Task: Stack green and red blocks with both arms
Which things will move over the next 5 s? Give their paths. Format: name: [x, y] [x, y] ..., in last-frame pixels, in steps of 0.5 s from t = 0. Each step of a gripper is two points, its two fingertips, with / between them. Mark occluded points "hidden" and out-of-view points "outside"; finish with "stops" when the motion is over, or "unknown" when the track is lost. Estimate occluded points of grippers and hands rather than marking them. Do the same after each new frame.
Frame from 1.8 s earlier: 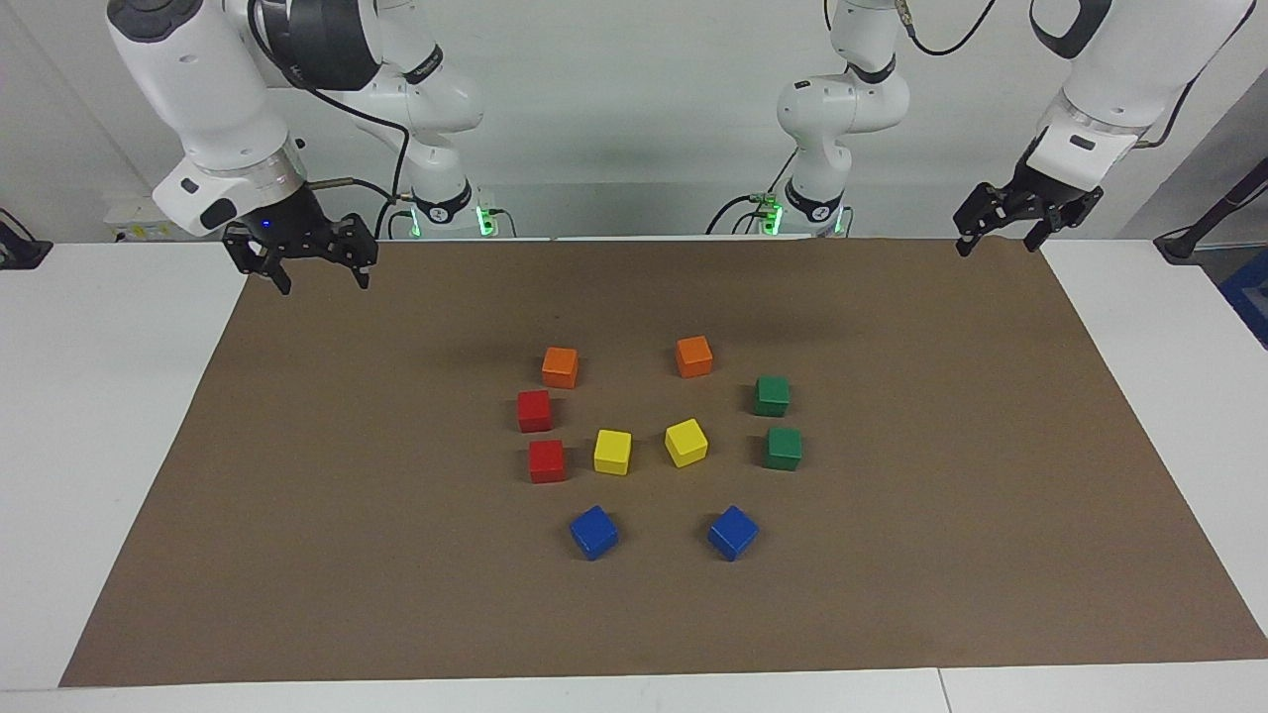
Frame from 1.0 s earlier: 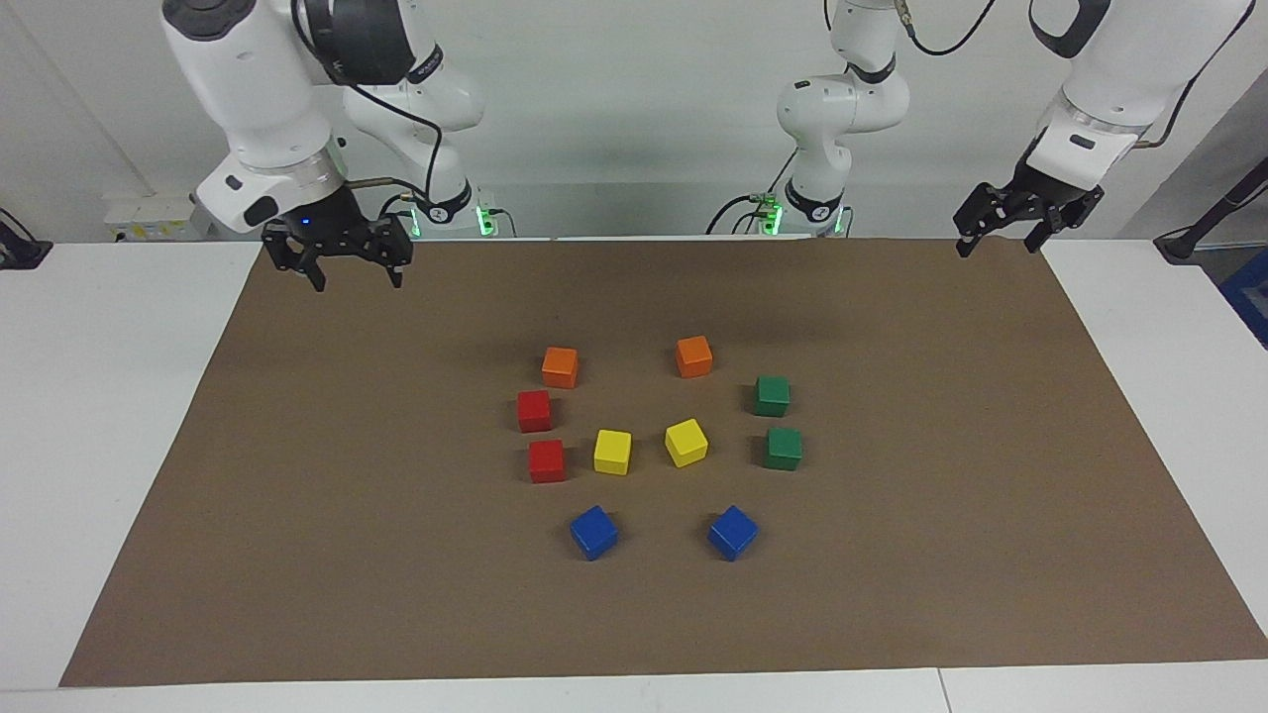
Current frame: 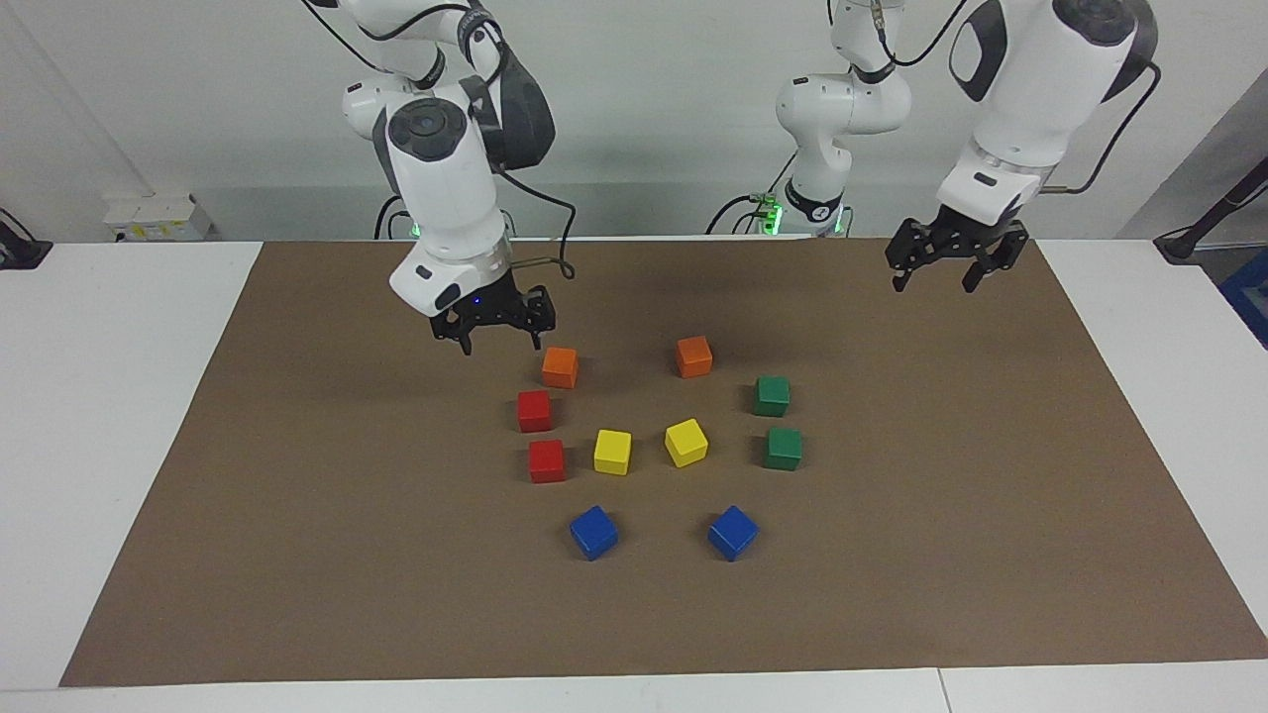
red block: [533, 410] [533, 410] [533, 410] [533, 410] [533, 410] [533, 410] [533, 410] [485, 416] [390, 442] [320, 473] [333, 479]
green block: [771, 396] [771, 396] [771, 396] [771, 396] [771, 396] [771, 396] [771, 396] [771, 396] [796, 388] [886, 360] [991, 335]
robot's left gripper: [905, 285]/[969, 285] [811, 335]/[870, 340] [784, 365]/[840, 371] [769, 381]/[824, 387] [747, 388]/[800, 396] [744, 388]/[796, 396] [742, 393]/[793, 401] [749, 400]/[786, 406] [757, 400]/[786, 404] [864, 358]/[896, 359] [972, 337]/[1004, 339]
robot's right gripper: [469, 349]/[533, 344] [486, 401]/[547, 397] [492, 421]/[550, 420] [492, 418]/[548, 418] [510, 413]/[565, 414] [509, 419]/[563, 420] [513, 419]/[565, 420] [515, 413]/[547, 413] [336, 451]/[373, 447] [308, 486]/[344, 480] [319, 488]/[354, 481]

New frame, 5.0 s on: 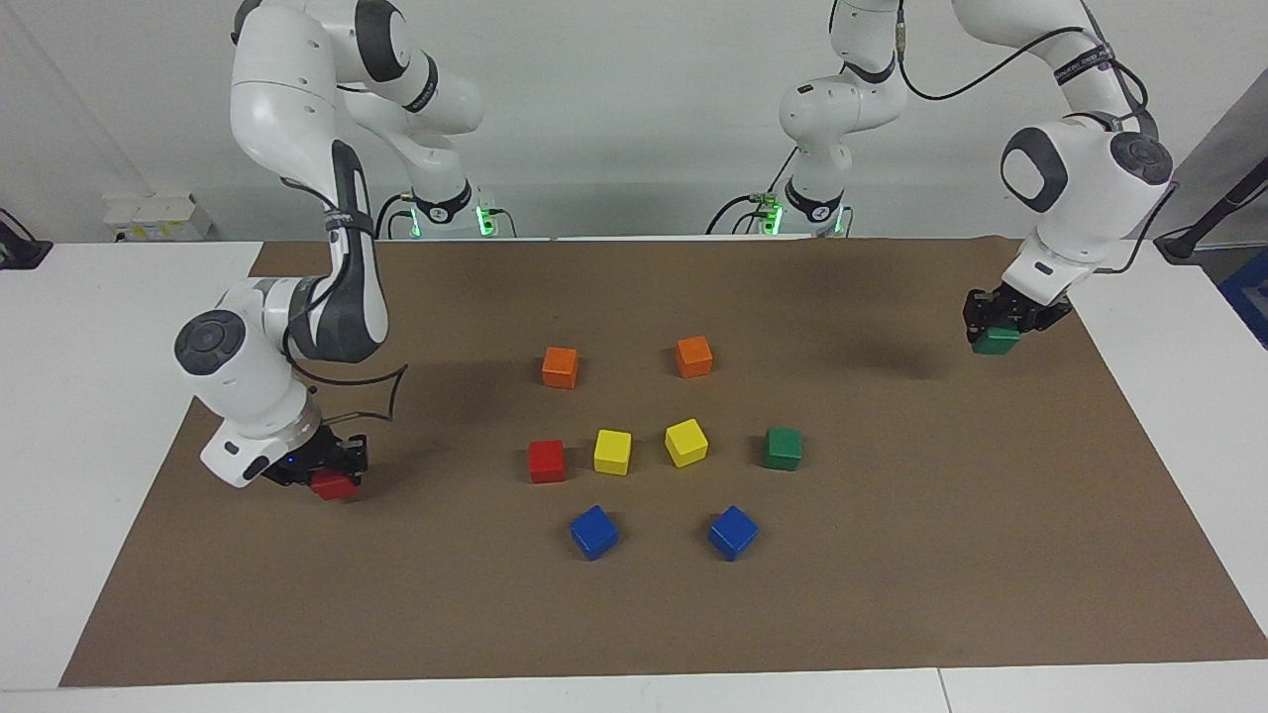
green block: [997, 335] [980, 351] [969, 359] stops
robot's left gripper: [974, 338]/[1006, 340] [961, 357]/[991, 358] [951, 366]/[980, 366] [950, 365]/[978, 365] [945, 366]/[978, 365] [946, 363]/[997, 365] [900, 376]/[961, 384] [809, 393]/[868, 407] [754, 421]/[809, 435] [763, 438]/[819, 450] [756, 443]/[810, 455]
robot's right gripper: [319, 488]/[354, 482] [327, 494]/[361, 488] [324, 496]/[362, 490] [305, 488]/[366, 478] [345, 426]/[415, 414] [483, 425]/[549, 420] [490, 447]/[553, 446] [509, 465]/[570, 465] [513, 474]/[574, 473] stops

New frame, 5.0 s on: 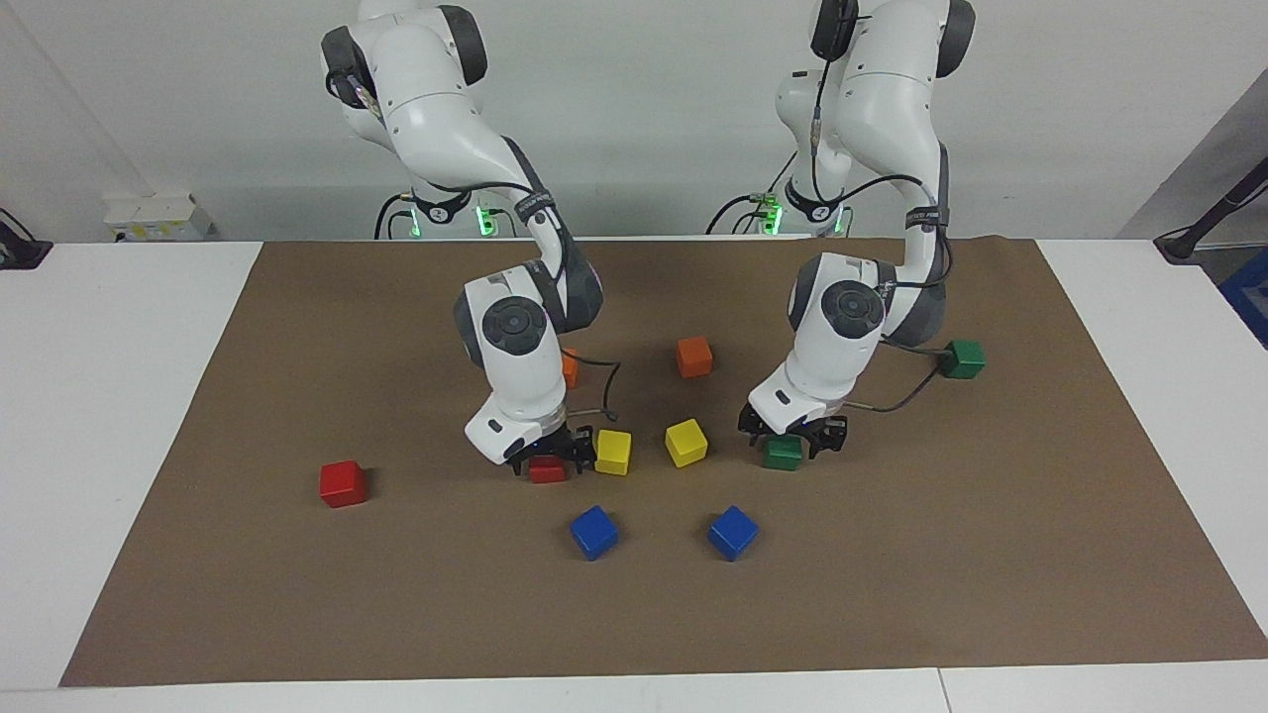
red block: [547, 461] [531, 459] [479, 459] [366, 458] [313, 461] [324, 465] stops
green block: [783, 448] [784, 449] [798, 442] [904, 387] [972, 352] [989, 347] [986, 348] [982, 347] stops
robot's left gripper: [756, 443]/[810, 455] [755, 446]/[805, 456] [772, 447]/[804, 453] [874, 388]/[909, 391] [969, 340]/[1003, 346] [970, 349]/[1002, 354] [966, 352]/[996, 356] [963, 349]/[992, 353] [960, 347]/[990, 352] [959, 340]/[1010, 349] [993, 312]/[1054, 323]
robot's right gripper: [520, 472]/[577, 471] [527, 468]/[572, 466] [461, 460]/[498, 458] [318, 455]/[358, 448] [293, 464]/[332, 457] [309, 471]/[346, 465] stops

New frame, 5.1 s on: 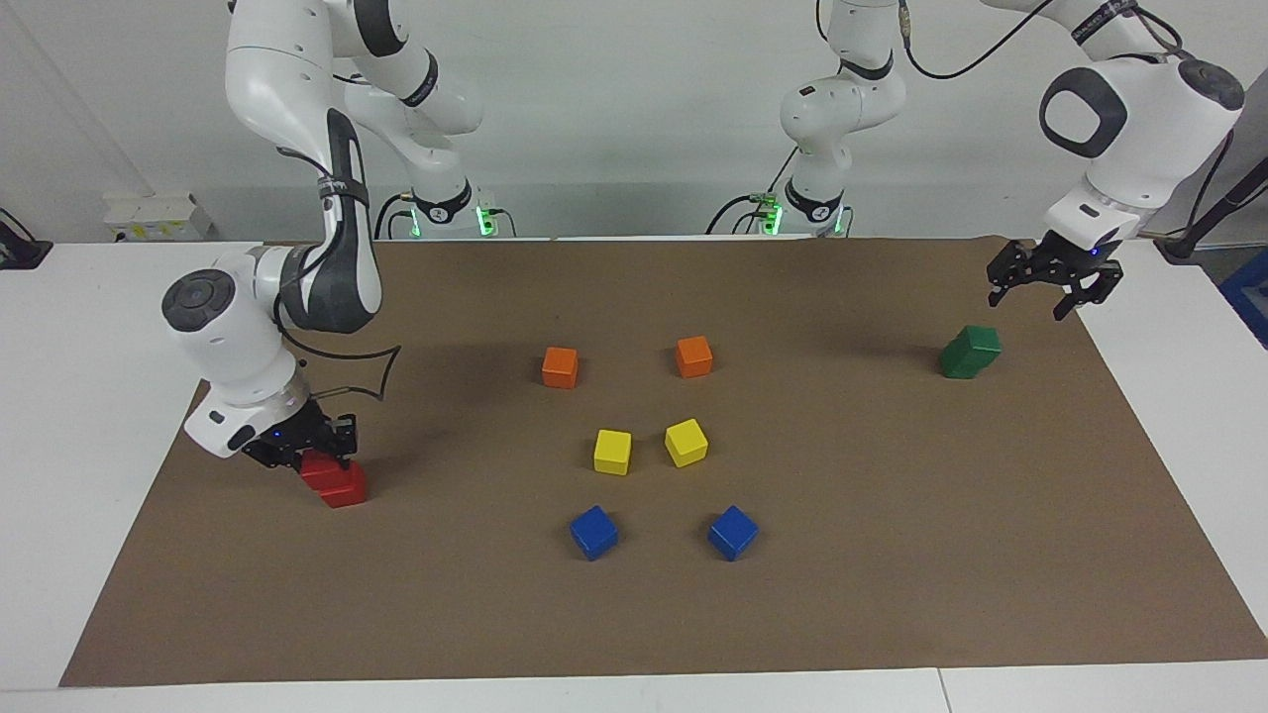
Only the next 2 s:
robot's left gripper: [998, 300]/[1059, 312] [1010, 265]/[1069, 266] [990, 258]/[1053, 258] [974, 255]/[1037, 257] [973, 257]/[1036, 259]
robot's right gripper: [306, 472]/[343, 466] [289, 471]/[353, 460] [290, 460]/[355, 449] [295, 349]/[368, 338] [292, 284]/[366, 274]

